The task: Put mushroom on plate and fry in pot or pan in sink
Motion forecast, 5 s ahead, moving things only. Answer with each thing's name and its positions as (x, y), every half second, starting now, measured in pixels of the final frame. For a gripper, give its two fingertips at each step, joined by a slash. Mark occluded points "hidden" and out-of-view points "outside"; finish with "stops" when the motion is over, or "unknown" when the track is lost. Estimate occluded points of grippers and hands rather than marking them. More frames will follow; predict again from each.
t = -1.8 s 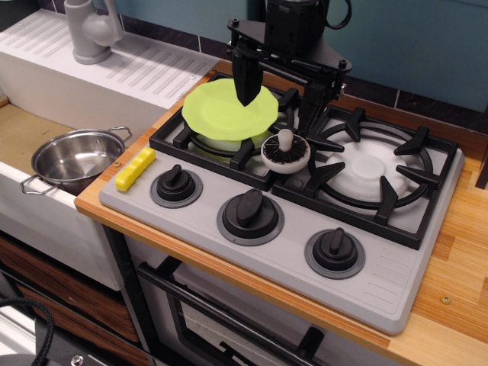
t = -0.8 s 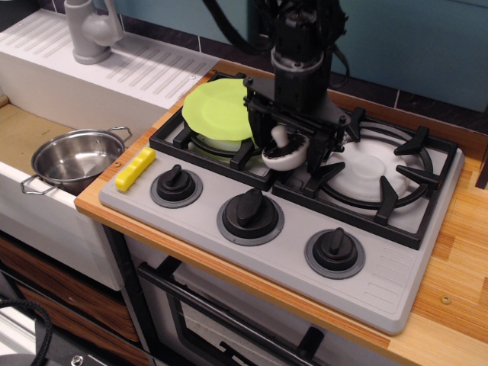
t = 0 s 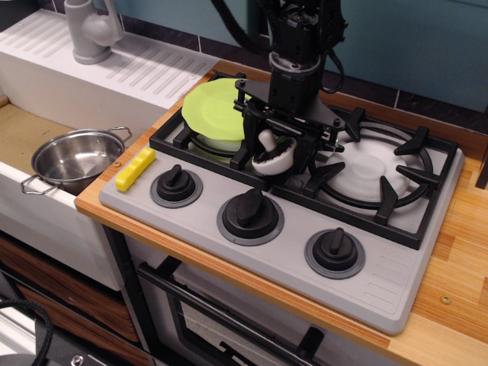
white toy mushroom: (274, 154) (268, 127) (242, 66) (219, 55) (224, 83) (232, 97) (235, 109) (235, 113) stops
black robot gripper: (253, 155)/(299, 174) (248, 126)/(294, 146) (227, 67)/(264, 85) (207, 57)/(238, 73) (211, 85)/(244, 101) (217, 99)/(253, 116) (210, 91)/(255, 117) (200, 72)/(247, 101) (182, 59)/(229, 89) (150, 54)/(196, 83) (115, 59)/(161, 89)

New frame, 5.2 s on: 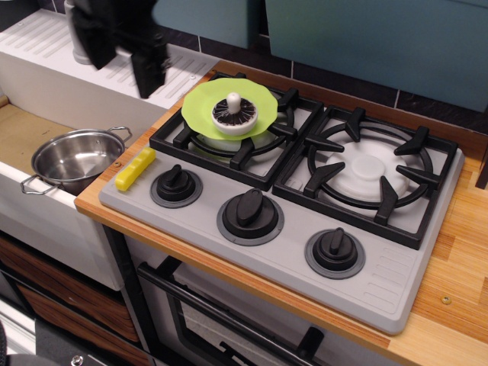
yellow toy fry: (135, 169) (135, 169) (135, 169) (135, 169) (135, 169) (135, 170) (135, 171) (119, 155) (100, 130) (86, 119) (79, 136)
black robot gripper: (99, 69)/(145, 98) (75, 107)/(125, 131) (82, 133)/(132, 156) (98, 144)/(145, 166) (113, 155)/(158, 175) (116, 156)/(156, 174) (134, 160)/(151, 169) (119, 146)/(136, 154) (101, 123)/(118, 130) (88, 112)/(103, 119) (82, 129)/(95, 135)

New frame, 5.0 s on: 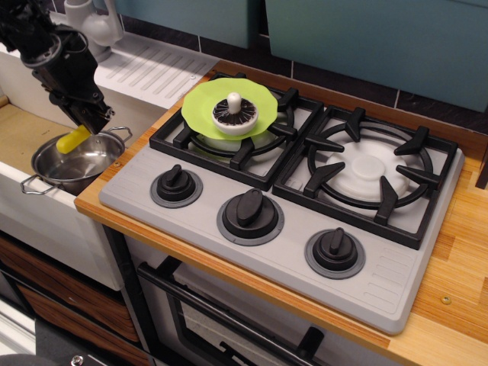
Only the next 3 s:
yellow toy fry: (79, 136) (81, 153) (78, 159) stops
black robot gripper: (82, 129)/(95, 135) (79, 132)/(99, 142) (65, 126)/(101, 145) (50, 91)/(91, 111) (44, 49)/(87, 72) (42, 47)/(85, 71) (41, 46)/(83, 69)

